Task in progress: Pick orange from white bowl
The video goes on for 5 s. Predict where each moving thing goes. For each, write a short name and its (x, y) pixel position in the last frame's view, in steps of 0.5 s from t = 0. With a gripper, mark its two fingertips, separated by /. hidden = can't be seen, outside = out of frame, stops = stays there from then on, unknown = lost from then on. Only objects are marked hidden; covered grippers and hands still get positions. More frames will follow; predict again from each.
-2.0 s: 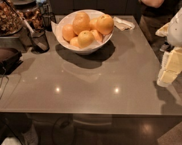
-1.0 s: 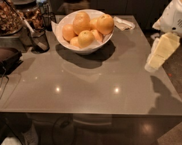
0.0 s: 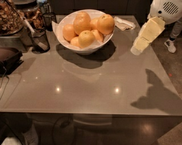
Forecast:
robot gripper: (135, 53)/(148, 17) (125, 44)/(141, 11) (115, 36)/(134, 5) (105, 33)/(126, 2) (93, 31)/(114, 1) (83, 29)/(107, 1) (76, 25)/(104, 1) (71, 19)/(100, 1) (65, 15)/(98, 1) (60, 13)/(94, 2) (61, 14)/(94, 3)

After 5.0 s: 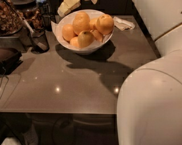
robot gripper: (61, 14)/(94, 3) (63, 18)/(95, 5) (66, 22)/(97, 7) (68, 23)/(95, 9) (69, 24)/(95, 9) (70, 26)/(95, 11) (71, 28)/(94, 12) (71, 29)/(92, 14) (70, 30)/(91, 15) (72, 32)/(90, 17) (73, 33)/(89, 19)

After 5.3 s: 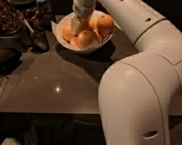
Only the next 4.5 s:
orange: (81, 26) (81, 26) (81, 26) (77, 23) (75, 22) (73, 19) (72, 18) (72, 18) (72, 21) (72, 24)
robot gripper: (74, 34)/(89, 20) (75, 33)/(87, 20) (75, 33)/(86, 20) (70, 28)/(84, 17) (68, 27)/(83, 15) (66, 24)/(81, 13) (65, 24)/(80, 12) (64, 25)/(81, 12) (62, 27)/(82, 15) (61, 30)/(84, 17)

